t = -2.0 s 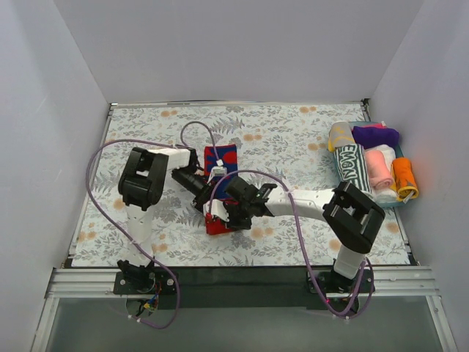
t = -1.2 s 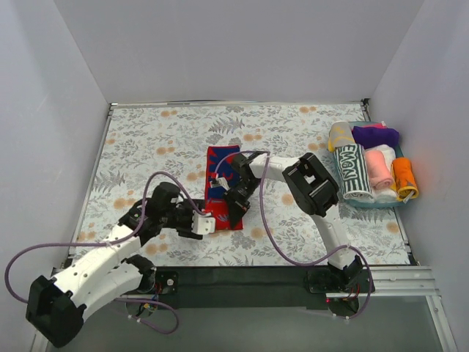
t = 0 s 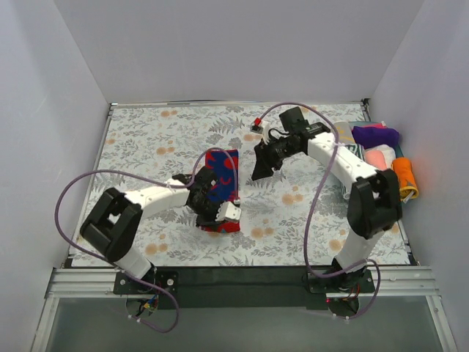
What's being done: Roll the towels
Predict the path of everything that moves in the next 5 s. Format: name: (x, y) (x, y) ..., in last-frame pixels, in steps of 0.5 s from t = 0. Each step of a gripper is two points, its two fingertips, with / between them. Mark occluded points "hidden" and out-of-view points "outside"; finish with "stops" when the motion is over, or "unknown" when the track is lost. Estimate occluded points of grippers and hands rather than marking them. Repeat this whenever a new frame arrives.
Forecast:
red and blue towel: (221, 191) (220, 189) (220, 189) (224, 188) (230, 194) (231, 194) (231, 196) (230, 195) (228, 189) stops
robot's left gripper: (217, 229)/(217, 231) (217, 225)/(217, 225) (217, 224)/(217, 224) (213, 214)/(212, 217) (179, 193)/(183, 203) (220, 221)/(216, 238) (225, 227)/(224, 230) (221, 226)/(221, 228) (225, 218)/(224, 218) (224, 217)/(224, 218) (207, 199)/(207, 203)
robot's right gripper: (251, 179)/(256, 172) (242, 215)/(244, 197) (225, 230)/(225, 217) (231, 223)/(231, 221) (232, 227)/(232, 226) (233, 227)/(233, 227) (236, 224)/(237, 224) (263, 171)/(270, 162) (249, 224)/(251, 206) (231, 227)/(230, 215) (229, 220)/(229, 219)

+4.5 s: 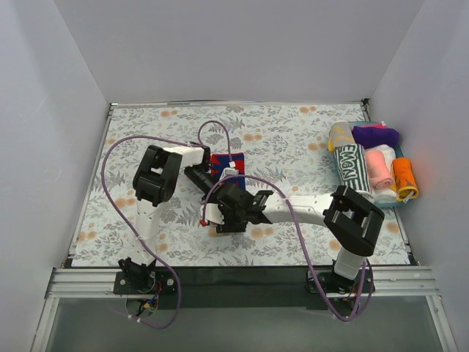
red and blue towel: (227, 189) (225, 190) (226, 195) (228, 196) (230, 198) (229, 199) (228, 196) (227, 196) (226, 199) (226, 203) (226, 207)
robot's left gripper: (224, 217)/(224, 218) (207, 198)/(207, 203) (190, 195)/(193, 212) (218, 214)/(213, 232) (223, 221)/(221, 226) (219, 224)/(218, 228) (219, 220)/(219, 222) (220, 220)/(219, 221) (217, 218)/(217, 219) (169, 177)/(175, 190) (207, 206)/(203, 232)
robot's right gripper: (231, 227)/(230, 215) (229, 220)/(229, 219) (226, 224)/(226, 223) (230, 223)/(230, 223) (229, 224)/(230, 224) (244, 189)/(250, 185) (258, 192)/(264, 178) (232, 221)/(233, 204) (232, 218)/(231, 216) (230, 225)/(230, 223) (228, 228)/(228, 228)

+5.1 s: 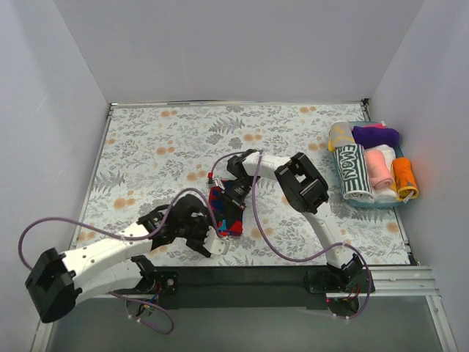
red and blue towel: (226, 208) (228, 208) (229, 209) (231, 209) (230, 209) (230, 209) (228, 214) (229, 218) (231, 218) (231, 220) (230, 222)
robot's left gripper: (217, 217)/(210, 239) (222, 223)/(220, 228) (221, 229)/(220, 234) (227, 220)/(226, 222) (226, 220)/(226, 221) (226, 219)/(226, 220) (203, 187)/(204, 192) (173, 174)/(179, 191) (216, 211)/(209, 239) (227, 222)/(223, 234) (225, 234)/(222, 241)
robot's right gripper: (227, 228)/(228, 228) (230, 226)/(230, 226) (248, 165)/(254, 155) (263, 180)/(269, 164) (237, 219)/(238, 198) (236, 220)/(236, 215) (235, 225)/(235, 222) (233, 228)/(233, 227) (233, 230)/(233, 230) (235, 230)/(235, 230) (239, 190)/(242, 185)

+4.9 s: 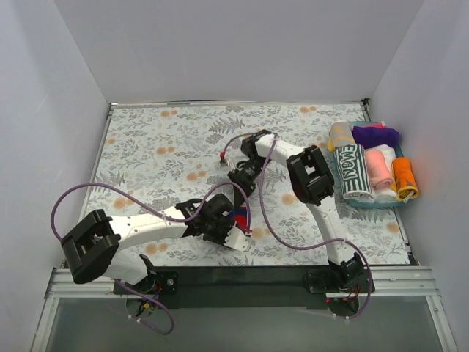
red and blue towel: (230, 222) (230, 222) (229, 211) (225, 210) (221, 217) (217, 223) (213, 230) (215, 227) (218, 224) stops
robot's left gripper: (225, 231)/(223, 238) (226, 224)/(225, 229) (225, 216)/(224, 219) (223, 213)/(222, 216) (222, 213)/(220, 217) (205, 185)/(203, 200) (184, 188)/(186, 212) (212, 217)/(206, 239) (214, 225)/(211, 233) (216, 222)/(214, 227) (216, 221)/(216, 225)
robot's right gripper: (236, 207)/(238, 206) (268, 170)/(274, 159) (264, 205)/(267, 191) (241, 222)/(239, 204) (235, 211)/(234, 209) (232, 225)/(232, 223) (225, 234)/(225, 233) (227, 233)/(228, 232) (230, 225)/(232, 224) (256, 189)/(261, 177) (231, 223)/(233, 201)

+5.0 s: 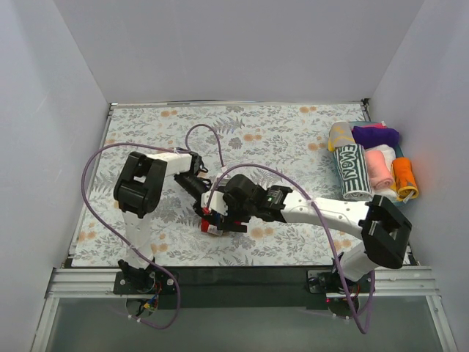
red and blue towel: (221, 223) (221, 223) (218, 223) (224, 222) (269, 173) (360, 132) (382, 141) (399, 151) (398, 160) (397, 167) (397, 167)
robot's left gripper: (217, 222)/(216, 225) (217, 222)/(216, 224) (216, 221)/(215, 222) (199, 196)/(198, 207) (178, 155)/(187, 179) (175, 153)/(189, 174) (176, 156)/(190, 175) stops
robot's right gripper: (231, 224)/(232, 202) (229, 230)/(227, 211) (226, 221)/(225, 216) (231, 219)/(231, 216) (269, 172)/(270, 170) (375, 136)/(378, 135) (393, 148)/(396, 148) (402, 165)/(405, 165) (401, 173)/(406, 172) (393, 171)/(410, 171) (390, 155)/(418, 153)

